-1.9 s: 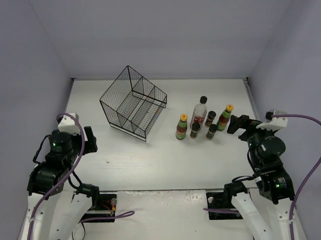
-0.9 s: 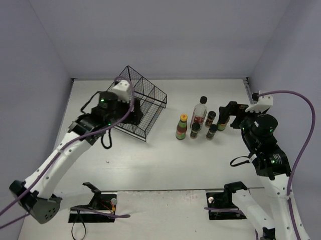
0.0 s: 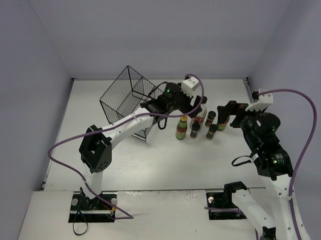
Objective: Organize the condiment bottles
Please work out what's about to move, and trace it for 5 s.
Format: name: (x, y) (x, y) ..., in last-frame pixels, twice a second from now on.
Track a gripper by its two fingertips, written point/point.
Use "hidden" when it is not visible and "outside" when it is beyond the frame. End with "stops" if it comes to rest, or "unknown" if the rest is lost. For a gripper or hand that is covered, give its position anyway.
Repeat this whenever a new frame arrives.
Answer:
clear bottle with red label: (199, 113) (199, 113) (199, 113) (199, 113) (198, 111) (198, 98) (173, 82) (137, 62) (117, 67) (121, 78) (122, 93)
robot's left gripper: (192, 101)/(202, 109) (197, 103)/(206, 111) (202, 99)/(210, 106) (204, 101)/(208, 104) (203, 99)/(206, 102) (204, 84)/(208, 87) (181, 67)/(186, 69) (134, 39)/(139, 41) (114, 44)/(120, 45) (119, 59)/(124, 59) (119, 75)/(124, 76)
robot's right gripper: (218, 107)/(238, 107) (218, 108)/(238, 108) (218, 108)/(238, 108) (218, 109)/(238, 109) (218, 110)/(239, 110) (219, 111)/(239, 111) (218, 112)/(239, 111) (216, 113)/(236, 112) (214, 115)/(233, 113) (213, 117)/(231, 116) (211, 120)/(230, 119)

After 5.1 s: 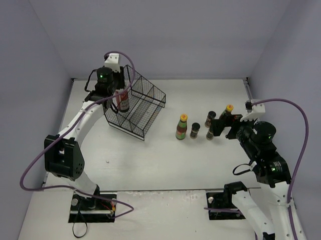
yellow-capped sauce bottle: (182, 127) (182, 127) (182, 127) (182, 127) (182, 127) (182, 127) (181, 126) (177, 117) (158, 88) (145, 80) (144, 86)
robot's left gripper: (119, 76)/(124, 77) (118, 81)/(123, 81) (111, 72)/(125, 73) (131, 82)/(144, 88) (169, 120)/(179, 129) (176, 116)/(186, 125) (182, 117)/(186, 120) (179, 113)/(183, 116) (157, 72)/(163, 74) (139, 67)/(145, 69) (142, 76)/(147, 77)

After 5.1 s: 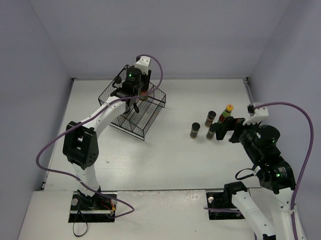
yellow-capped sauce bottle: (144, 88) (143, 95) stops
yellow-capped sauce bottle: (224, 118) (224, 118) (224, 118) (224, 118) (224, 118) (224, 118) (223, 116) (221, 110) (213, 102) (184, 111) (166, 127)
robot's left gripper: (142, 78)/(147, 79) (141, 80)/(150, 82) (135, 76)/(148, 78) (124, 88)/(138, 91) (124, 97)/(137, 100) (125, 85)/(138, 88) (124, 77)/(137, 79) (137, 81)/(150, 85) (142, 90)/(155, 96) (134, 94)/(148, 101) (125, 114)/(139, 119)
robot's right gripper: (214, 124)/(234, 122) (214, 124)/(234, 122) (216, 119)/(236, 120) (216, 109)/(235, 114) (220, 110)/(237, 115) (220, 108)/(235, 113) (225, 108)/(230, 110) (224, 108)/(230, 109) (219, 90)/(225, 89) (189, 100)/(194, 98) (164, 120)/(169, 117)

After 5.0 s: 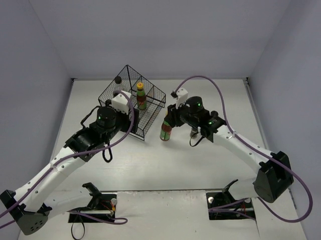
yellow-capped sauce bottle: (167, 127) (160, 132) (159, 133) (159, 134) (159, 134) (159, 134) (147, 114) (134, 93) (130, 98) (130, 107) (131, 109)
robot's left gripper: (126, 113)/(139, 118) (124, 124)/(137, 129) (125, 127)/(138, 131) (139, 127)/(151, 133) (153, 127)/(163, 134) (158, 126)/(162, 128) (157, 108)/(163, 110) (135, 79)/(141, 81) (128, 91)/(134, 92) (128, 100)/(134, 101) (128, 103)/(134, 104)
robot's right gripper: (165, 119)/(169, 116) (157, 127)/(161, 123) (151, 129)/(162, 118) (169, 95)/(185, 87) (193, 95)/(210, 91) (194, 99)/(210, 96) (195, 98)/(212, 95) (195, 98)/(212, 95) (195, 99)/(212, 95) (194, 100)/(211, 96) (194, 101)/(210, 97)

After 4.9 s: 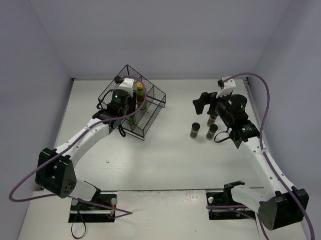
black-capped spice jar: (195, 130) (195, 130) (195, 130) (193, 127) (191, 124) (189, 120) (176, 111) (163, 105) (155, 101) stops
robot's left gripper: (128, 103)/(134, 104) (122, 95)/(136, 97) (113, 104)/(127, 106) (109, 124)/(122, 126) (104, 125)/(118, 127) stops
robot's right gripper: (194, 101)/(210, 97) (193, 102)/(210, 98) (191, 111)/(206, 108) (189, 123)/(204, 122) (189, 129)/(200, 128) (187, 120)/(193, 119) (163, 84)/(169, 80) (153, 96)/(157, 92) (153, 103)/(157, 99) (150, 100)/(160, 91) (176, 98)/(192, 92)

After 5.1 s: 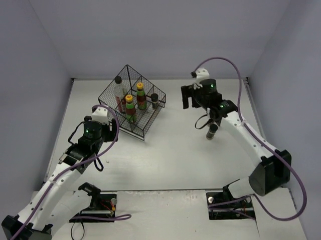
black-capped spice jar: (212, 132) (212, 132) (210, 132) (198, 125) (165, 98) (149, 104) (149, 108) stops
robot's right gripper: (183, 100)/(199, 96) (207, 122)/(224, 125) (209, 128)/(218, 130) (195, 126)/(202, 125) (160, 97)/(166, 94) (146, 104)/(151, 100) (145, 109)/(152, 104) (144, 104)/(155, 97) (189, 101)/(206, 99) (206, 109)/(223, 111) (209, 115)/(216, 116)

